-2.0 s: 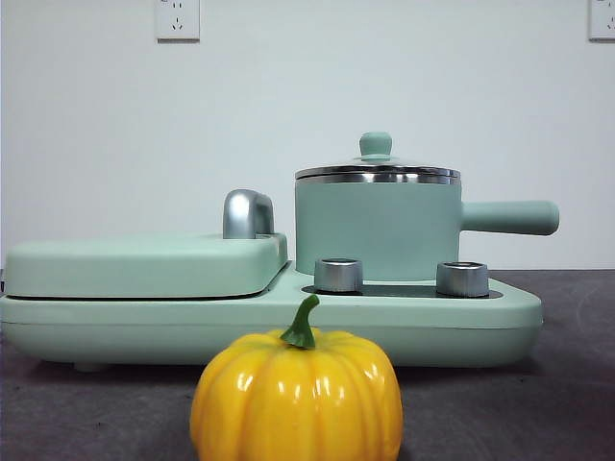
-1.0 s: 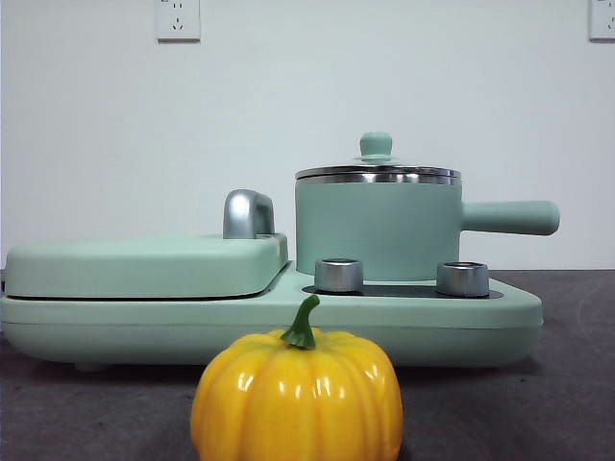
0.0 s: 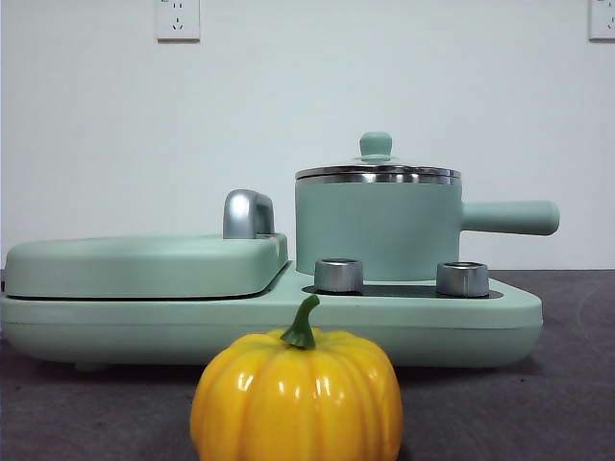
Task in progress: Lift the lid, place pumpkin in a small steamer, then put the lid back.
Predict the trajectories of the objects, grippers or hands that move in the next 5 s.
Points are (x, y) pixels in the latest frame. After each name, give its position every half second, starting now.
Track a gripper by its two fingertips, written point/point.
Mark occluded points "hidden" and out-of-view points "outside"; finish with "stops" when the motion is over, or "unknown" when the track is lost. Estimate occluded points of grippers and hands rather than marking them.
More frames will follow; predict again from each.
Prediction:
glass lid with green knob: (378, 161) (378, 161) (378, 161) (378, 161) (378, 161) (378, 161) (381, 143) (317, 76) (231, 65) (183, 70) (174, 71)
left gripper: outside (121, 13)/(175, 0) (237, 49)/(295, 15) (316, 99)/(375, 63) (347, 140)/(401, 122) (365, 155)/(404, 148) (369, 128)/(401, 124) (308, 58)/(340, 45) (222, 40)/(255, 33) (171, 46)/(203, 40) (162, 48)/(194, 42)
right gripper: outside outside outside outside outside outside outside outside (407, 67)/(516, 147) (219, 312)/(382, 319) (173, 441)/(362, 388)

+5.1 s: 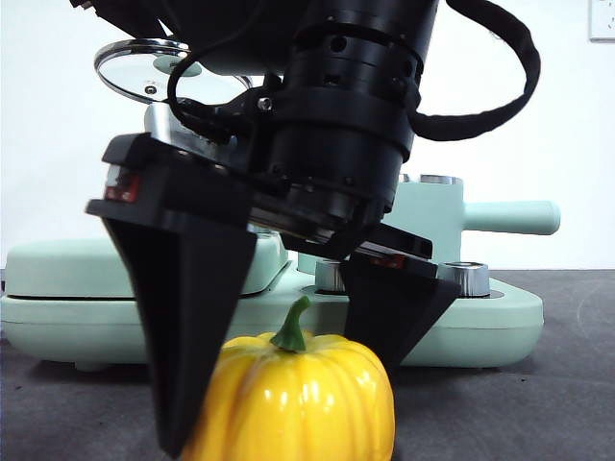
glass lid with green knob: (174, 71) (163, 73) (163, 73) (163, 73) (163, 73) (164, 73) (164, 73) (193, 69) (279, 46) (349, 93) (390, 138)
yellow toy pumpkin: (287, 401) (285, 242) (367, 124) (372, 201) hidden hidden hidden hidden hidden hidden hidden
left gripper: (161, 48)/(193, 42) (155, 50)/(187, 45) (159, 50)/(190, 47) (160, 50)/(190, 47) (160, 50)/(190, 47) (160, 50)/(191, 47) (161, 50)/(192, 47) (187, 46)/(219, 40) (271, 16)/(305, 7) (339, 72)/(374, 64) (379, 120)/(412, 116)
right gripper: (171, 453)/(362, 394) (194, 254)/(358, 231) (319, 128)/(410, 129) (334, 199)/(410, 202) (328, 231)/(408, 234) outside outside outside outside outside outside

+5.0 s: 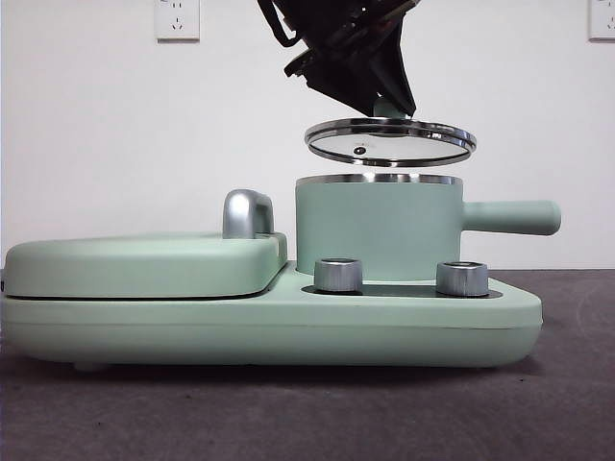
glass lid with green knob: (390, 137) (384, 155) (378, 155) (379, 158) stops
left gripper: (380, 119)/(412, 115) (374, 142)/(405, 139) (369, 145)/(400, 142) (370, 149)/(400, 147) (369, 154)/(399, 151) (369, 154)/(400, 152) (341, 154)/(408, 146) (261, 39)/(333, 0) outside outside outside

